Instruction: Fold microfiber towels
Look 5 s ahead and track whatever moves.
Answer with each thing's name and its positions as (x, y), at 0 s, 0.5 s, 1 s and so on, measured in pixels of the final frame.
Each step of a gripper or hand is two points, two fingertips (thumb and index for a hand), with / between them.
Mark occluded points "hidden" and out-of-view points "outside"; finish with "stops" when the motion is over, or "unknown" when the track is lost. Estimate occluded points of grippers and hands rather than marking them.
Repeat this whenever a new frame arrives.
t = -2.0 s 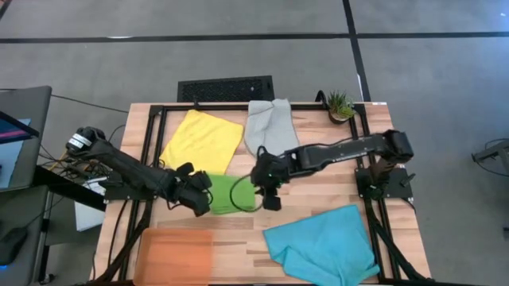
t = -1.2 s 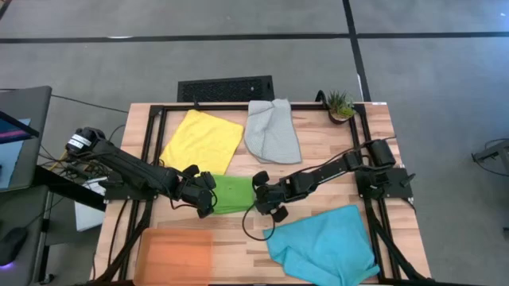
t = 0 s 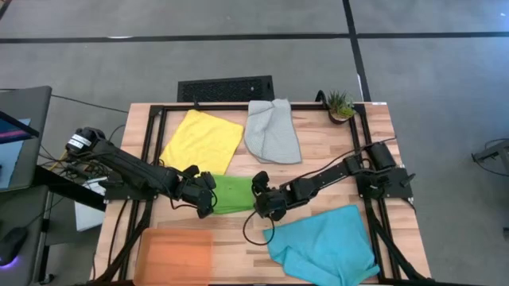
green microfiber towel: (228, 194) (228, 194) (227, 194) (227, 193) (226, 193) (222, 193) (218, 194) (220, 194) (216, 195) (208, 198) (199, 201)
robot's left gripper: (210, 189)/(213, 196) (210, 190)/(212, 197) (210, 190)/(212, 197) (210, 190)/(212, 197) (208, 194)/(211, 201) (199, 200)/(201, 208) (194, 207)/(196, 215) (193, 208)/(195, 216) (195, 202)/(198, 210) (184, 193)/(188, 201) (176, 194)/(178, 201)
robot's right gripper: (259, 200)/(253, 189) (255, 198)/(248, 189) (251, 198)/(245, 189) (248, 196)/(247, 195) (247, 193)/(247, 193) (238, 195)/(238, 195) (230, 190)/(230, 190) (224, 185)/(224, 185) (222, 182)/(222, 182) (211, 180)/(211, 180) (200, 193)/(200, 193)

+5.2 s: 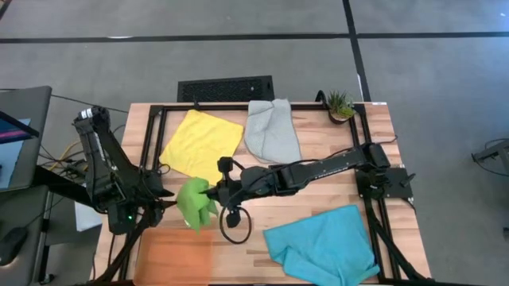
green microfiber towel: (196, 203) (208, 225) (219, 242) (223, 242) (224, 243) (224, 243) (225, 243) stops
robot's left gripper: (175, 195)/(177, 202) (179, 196)/(180, 204) (182, 205)/(182, 214) (186, 207)/(186, 216) (204, 217)/(201, 227) (214, 219)/(210, 228) (214, 228)/(209, 235) (219, 227)/(214, 235) (214, 225)/(211, 232) (212, 232)/(208, 240) (217, 233)/(213, 240)
robot's right gripper: (200, 196)/(200, 196) (210, 208)/(210, 208) (222, 236)/(222, 236) (224, 238)/(224, 238) (225, 238)/(224, 238) (225, 238)/(225, 238) (226, 238)/(225, 238) (225, 237)/(225, 237) (225, 237)/(225, 237) (225, 236)/(225, 236) (224, 233)/(224, 233)

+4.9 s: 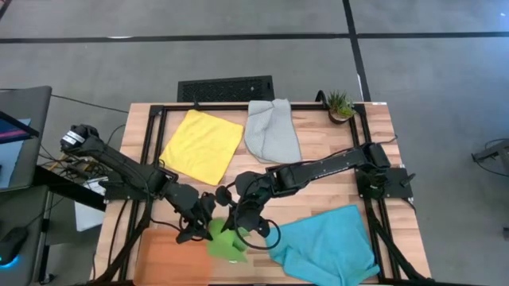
green microfiber towel: (226, 240) (224, 236) (222, 231) (212, 232) (202, 235) (189, 240) (174, 246) (159, 259) (162, 258) (175, 246) (182, 230)
robot's left gripper: (216, 232)/(213, 240) (217, 237)/(216, 237) (215, 234)/(215, 235) (203, 229)/(203, 230) (194, 233)/(194, 233) (184, 239)/(184, 239) (162, 249)/(162, 249) (144, 264)/(144, 264) (144, 268)/(144, 268) (164, 246)/(164, 246) (171, 235)/(171, 235)
robot's right gripper: (224, 233)/(224, 233) (224, 233)/(224, 233) (221, 226)/(218, 223) (221, 229)/(214, 222) (219, 222)/(210, 212) (218, 222)/(211, 212) (220, 221)/(212, 212) (220, 221)/(212, 211) (220, 221)/(212, 211) (226, 221)/(218, 211) (232, 224)/(223, 214)

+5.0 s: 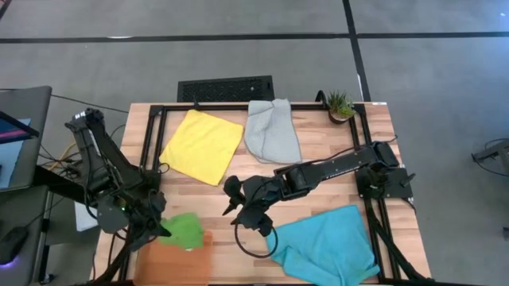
green microfiber towel: (182, 230) (173, 247) (149, 262) (151, 250) (153, 246) (158, 246) (166, 249) (174, 252) (179, 253) (182, 251) (184, 250)
hand on the left: outside outside outside outside outside outside outside (472, 180)/(468, 188) (484, 135)/(481, 142) (421, 105)/(418, 114) (313, 50)/(313, 58)
robot's left gripper: (171, 235)/(171, 235) (158, 254)/(158, 254) (139, 263)/(139, 263) (143, 248)/(143, 248) (149, 236)/(149, 236) (154, 236)/(154, 236) (162, 238)/(162, 238) (171, 252)/(171, 252) (178, 249)/(178, 249) (181, 246)/(181, 246) (184, 244)/(184, 244)

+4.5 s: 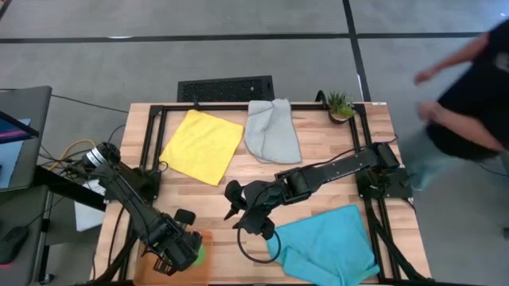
hand on the left: (421, 105)/(418, 114) (313, 50)/(313, 58) (248, 39)/(246, 45) (196, 29)/(194, 33) outside outside outside outside outside outside outside
robot's left gripper: (181, 246)/(181, 246) (184, 244)/(184, 244) (185, 244)/(184, 245) (182, 236)/(180, 244) (170, 226)/(170, 234) (163, 231)/(165, 238) stops
robot's right gripper: (233, 228)/(225, 219) (233, 228)/(224, 219) (232, 228)/(223, 219) (232, 228)/(223, 219) (231, 224)/(223, 214) (222, 233)/(216, 222) (205, 244)/(201, 232) (200, 234)/(199, 222) (196, 237)/(196, 226) (197, 243)/(195, 232) (197, 247)/(196, 236)

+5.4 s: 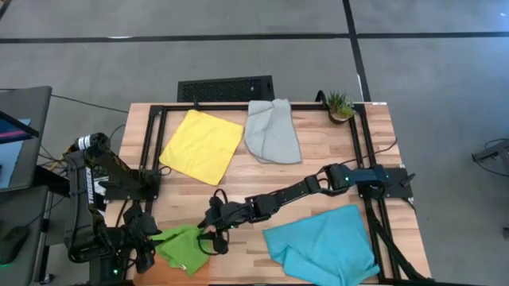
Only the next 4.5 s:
robot's left gripper: (162, 233)/(164, 240) (162, 233)/(164, 240) (164, 231)/(167, 238) (190, 235)/(191, 243) (190, 230)/(192, 237) (190, 235)/(191, 243) (182, 215)/(185, 222) (181, 215)/(184, 222) (181, 215)/(185, 221) (183, 212)/(187, 218)
robot's right gripper: (197, 239)/(196, 228) (195, 232)/(195, 221) (203, 227)/(201, 215) (219, 210)/(217, 198) (226, 212)/(224, 200) (228, 207)/(226, 195) (230, 194)/(228, 184) (218, 186)/(216, 177) stops

